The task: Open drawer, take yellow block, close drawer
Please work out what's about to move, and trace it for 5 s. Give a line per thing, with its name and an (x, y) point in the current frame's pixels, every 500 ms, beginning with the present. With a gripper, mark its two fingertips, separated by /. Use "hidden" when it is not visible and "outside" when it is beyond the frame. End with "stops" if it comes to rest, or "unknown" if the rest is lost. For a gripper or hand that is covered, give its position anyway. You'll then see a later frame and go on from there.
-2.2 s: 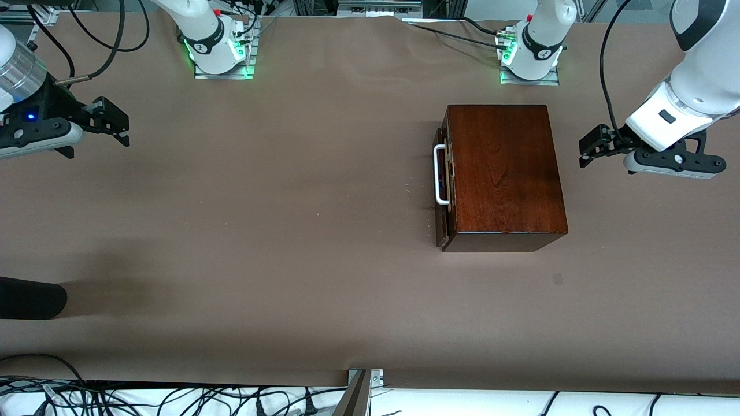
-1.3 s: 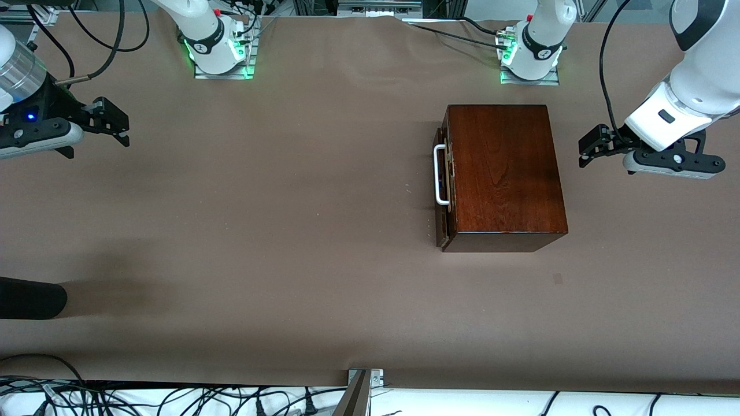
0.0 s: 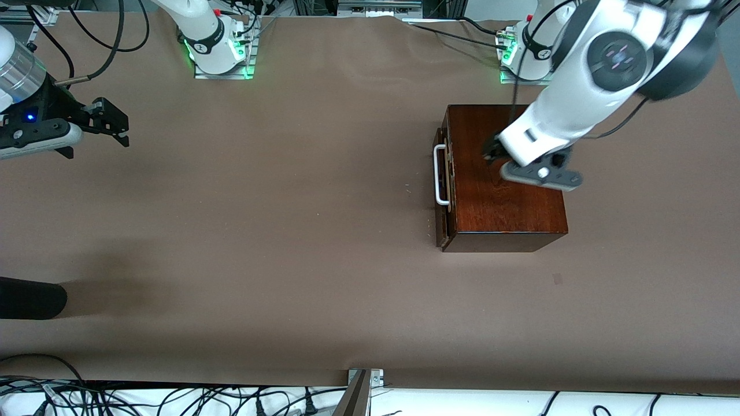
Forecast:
wooden drawer with white handle: (493, 178) (493, 178) (493, 178) (493, 178) (493, 178) (492, 178) (478, 178) (461, 178) (453, 178) stops
yellow block: hidden hidden hidden hidden hidden hidden (451, 168) (434, 168) (425, 169) stops
robot's left gripper: (490, 159)/(531, 166) (425, 171)/(462, 175) (412, 161)/(447, 163) (407, 163)/(441, 164) (407, 168)/(440, 168) (404, 171)/(437, 171) (390, 175)/(422, 176) (371, 177)/(403, 177) (364, 178)/(397, 178) (395, 162)/(433, 159) (499, 172)/(545, 174)

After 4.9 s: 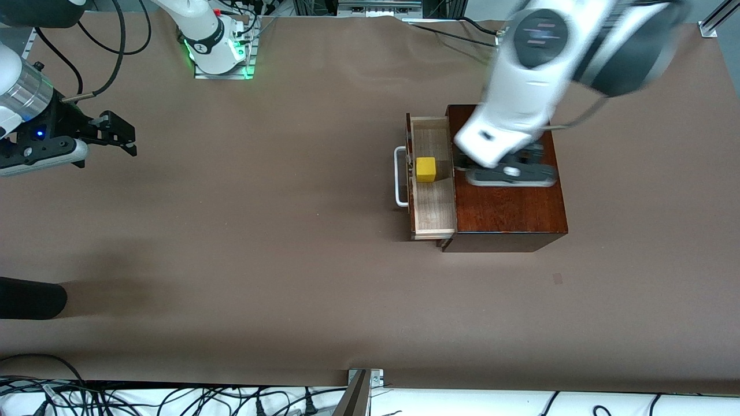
yellow block: (425, 169) (425, 169) (425, 169) (425, 169) (425, 169) (425, 169) (425, 169) (425, 169) (425, 169) (414, 173) (367, 188)
robot's left gripper: (469, 169)/(513, 169) (580, 168)/(627, 173) (598, 172)/(644, 174) (596, 160)/(642, 163) stops
robot's right gripper: (85, 163)/(133, 153) (85, 163)/(133, 152) (90, 163)/(137, 152) (162, 169)/(202, 149) (320, 149)/(342, 119) (409, 160)/(419, 130) (425, 170)/(427, 141) (428, 176)/(428, 147) (427, 186)/(427, 158) (423, 185)/(423, 161) (423, 178)/(424, 161)

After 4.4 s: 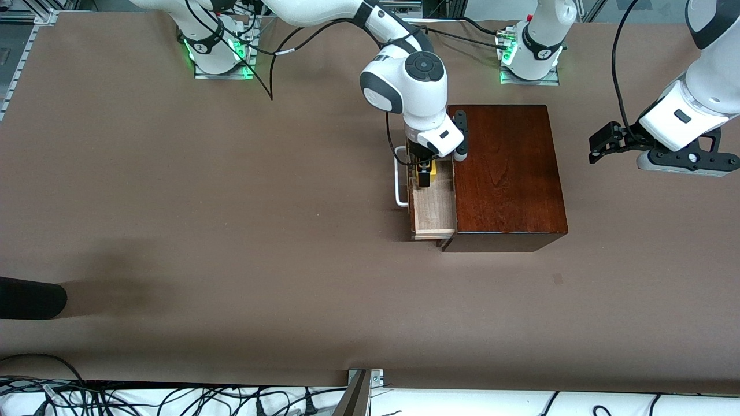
wooden drawer with white handle: (453, 178) (453, 178) (453, 178) (453, 178) (453, 178) (453, 178) (453, 178) (463, 178) (484, 178) (493, 178) (493, 178)
yellow block: (425, 169) (378, 184) (331, 200) (277, 214) (194, 221) (200, 214) (205, 206) stops
robot's left gripper: (595, 157)/(642, 161) (595, 157)/(642, 161) (590, 157)/(636, 162) (544, 137)/(582, 158) (456, 118)/(475, 151) (387, 115)/(399, 151) (378, 148)/(376, 182) (404, 149)/(400, 181) (424, 150)/(422, 183) (436, 153)/(435, 186) (482, 159)/(487, 199)
robot's right gripper: (424, 186)/(425, 159) (422, 181)/(423, 164) (397, 173)/(404, 154) (253, 221)/(275, 204) (177, 220)/(199, 211) (188, 205)/(207, 202) (196, 204)/(213, 202) (187, 207)/(214, 204) (152, 193)/(188, 188) (109, 157)/(151, 148) (82, 151)/(129, 143)

